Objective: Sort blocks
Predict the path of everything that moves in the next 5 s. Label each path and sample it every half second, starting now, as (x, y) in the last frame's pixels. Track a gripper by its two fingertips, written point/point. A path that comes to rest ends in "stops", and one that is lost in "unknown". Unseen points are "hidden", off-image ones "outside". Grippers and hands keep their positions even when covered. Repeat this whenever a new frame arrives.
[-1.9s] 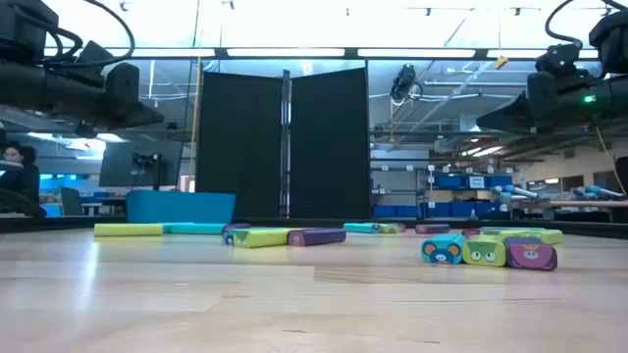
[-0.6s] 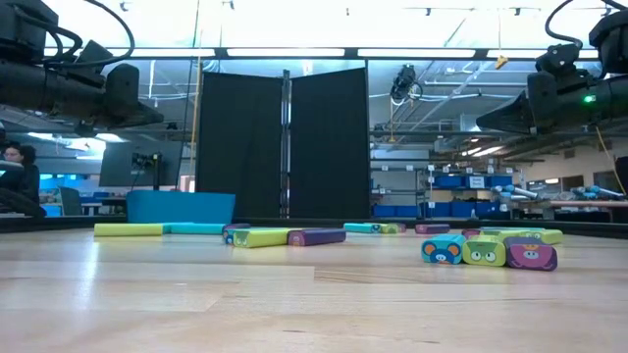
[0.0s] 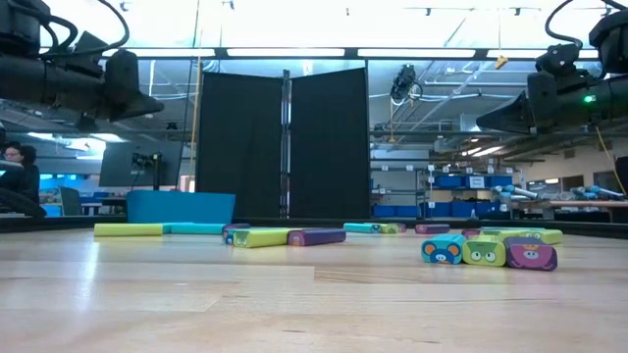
robot's left gripper: (164, 108)/(165, 107) (174, 92)/(174, 92) (191, 63)/(191, 62) (221, 83)/(220, 82) (175, 141)/(175, 141) (152, 151)/(152, 151) (132, 172)/(129, 169) (141, 199)/(139, 199) (141, 203)/(141, 202) (131, 221)/(131, 222) (125, 231)/(126, 233)
robot's right gripper: (476, 124)/(477, 124) (476, 124)/(477, 125) (476, 124)/(477, 125) (476, 124)/(477, 125) (476, 124)/(477, 125) (476, 124)/(477, 125) (476, 124)/(477, 124) (476, 120)/(477, 121) (476, 120)/(477, 121) (476, 113)/(476, 113) (476, 111)/(477, 112)

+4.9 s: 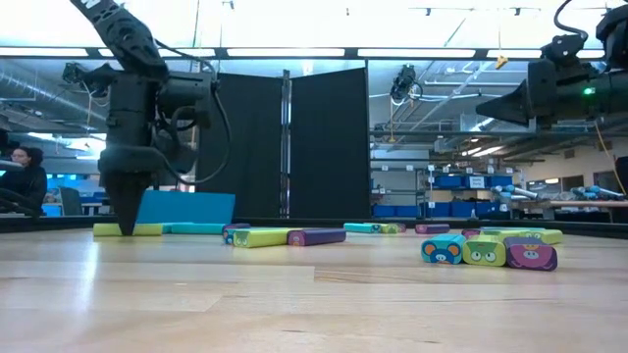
yellow-green block: (128, 229) (127, 229) (138, 212) (185, 172) hidden hidden hidden hidden hidden hidden hidden
robot's left gripper: (125, 231)/(127, 233) (122, 233)/(121, 234) (128, 219)/(127, 219) (184, 172)/(184, 171) (184, 162)/(187, 162) (181, 190)/(185, 191) (180, 210)/(184, 210) (181, 220)/(185, 221) (191, 203)/(197, 204) (241, 139)/(245, 137) (265, 118)/(267, 117)
robot's right gripper: (476, 111)/(477, 112) (476, 111)/(477, 112) (476, 111)/(477, 112) (476, 111)/(477, 112) (476, 110)/(477, 111) (476, 110)/(477, 111) (476, 109)/(477, 110) (476, 109)/(477, 110) (476, 103)/(477, 104) (474, 105)/(474, 105) (458, 97)/(458, 97)

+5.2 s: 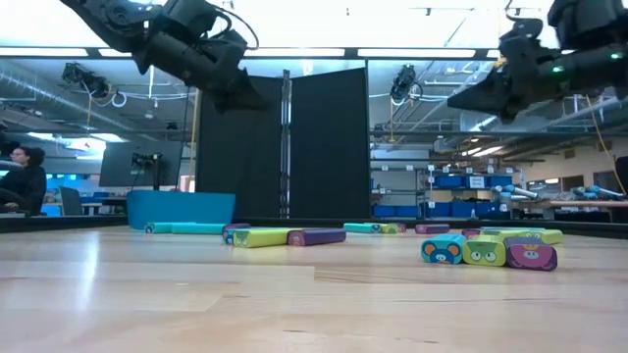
purple block: (433, 228) (433, 228) (433, 228) (433, 228) (433, 228) (433, 228) (433, 228) (433, 228) (433, 228) (436, 229) (437, 210)
robot's left gripper: (275, 106)/(275, 105) (284, 91)/(284, 90) (284, 91)/(284, 90) (284, 90)/(285, 89) (284, 90)/(284, 89) (283, 94)/(283, 93) (284, 92)/(284, 91) (285, 92)/(285, 91) (306, 99)/(305, 98) (309, 96)/(309, 95) (294, 93)/(294, 92)
robot's right gripper: (446, 104)/(446, 104) (427, 116)/(427, 117) (430, 157)/(429, 158) (440, 193)/(434, 192) (442, 215)/(429, 210) (442, 225)/(426, 219) (442, 226)/(428, 221) (441, 226)/(428, 222) (440, 226)/(428, 222) (445, 232)/(433, 228) (436, 229)/(431, 226)

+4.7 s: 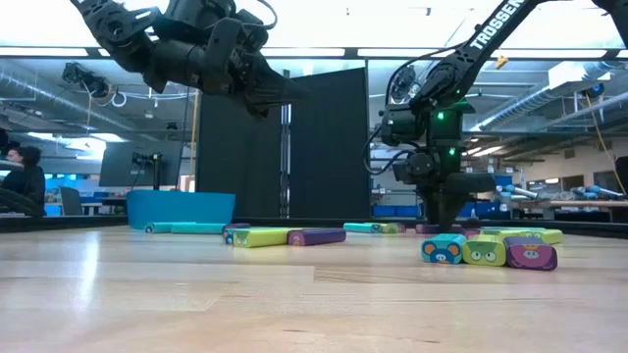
purple block: (439, 229) (437, 197) (435, 164) hidden hidden hidden hidden hidden hidden hidden hidden
robot's left gripper: (308, 95)/(308, 94) (291, 99)/(291, 98) stops
robot's right gripper: (444, 232)/(435, 229) (427, 215)/(422, 213) (439, 162)/(435, 163) (530, 105)/(521, 112) outside outside outside outside outside outside outside

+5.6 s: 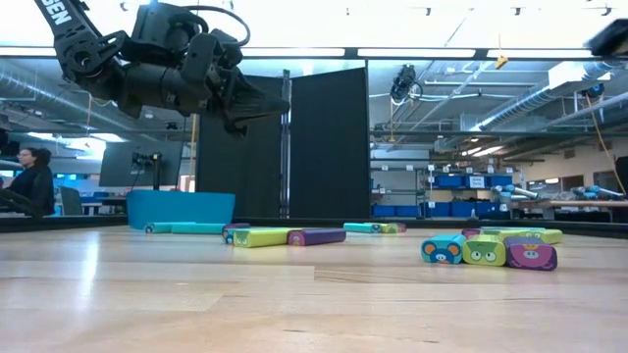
teal block with mouse face: (444, 248) (444, 248) (444, 248) (444, 248) (449, 243) (453, 240) (453, 240) (454, 240) (459, 240) (447, 240) (416, 205)
green block with frog face: (484, 250) (484, 250) (484, 250) (484, 250) (488, 250) (491, 250) (491, 250) (491, 250) (498, 250) (503, 250) (503, 250)
purple block with pig face: (530, 254) (530, 254) (530, 254) (530, 254) (536, 254) (540, 254) (540, 254) (540, 254) (546, 254) (550, 255) (551, 255)
robot's left gripper: (289, 108)/(289, 107) (286, 118)/(286, 117) (286, 119)/(286, 119) (284, 127)/(283, 127) (282, 132)/(282, 132) (282, 133)/(282, 133) stops
robot's right gripper: outside (519, 120)/(519, 120) (455, 196)/(454, 196) (444, 223)/(444, 223) (442, 237)/(441, 237) (437, 206)/(436, 206) (469, 204)/(446, 210) (481, 228)/(456, 231) (481, 232)/(460, 233) (483, 242)/(470, 243) (460, 223)/(452, 224)

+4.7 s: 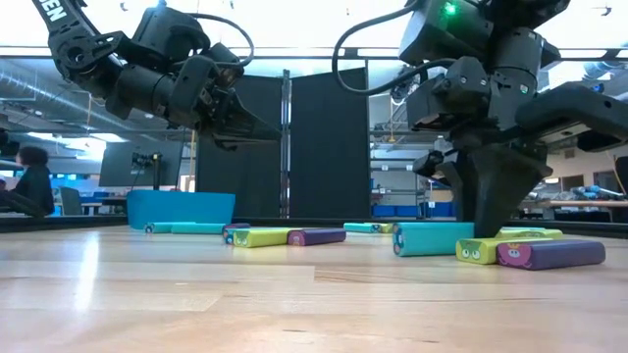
teal block with mouse face: (441, 239) (403, 187) (353, 149) (339, 137) (335, 133) (333, 131) (312, 88) (187, 62) hidden hidden hidden
robot's left gripper: (280, 137)/(280, 137) (279, 132)/(278, 131) (292, 111)/(288, 96) (307, 126)/(305, 107) (320, 126)/(319, 110) (320, 122)/(320, 117) (296, 79)/(293, 72) (191, 37)/(182, 23) (44, 33)/(30, 13) outside outside
robot's right gripper: (480, 242)/(470, 242) (438, 195)/(432, 196) (384, 161)/(382, 164) (370, 151)/(369, 154) (366, 147)/(365, 150) (364, 145)/(363, 149) (365, 149)/(364, 155) (368, 159)/(368, 159) stops

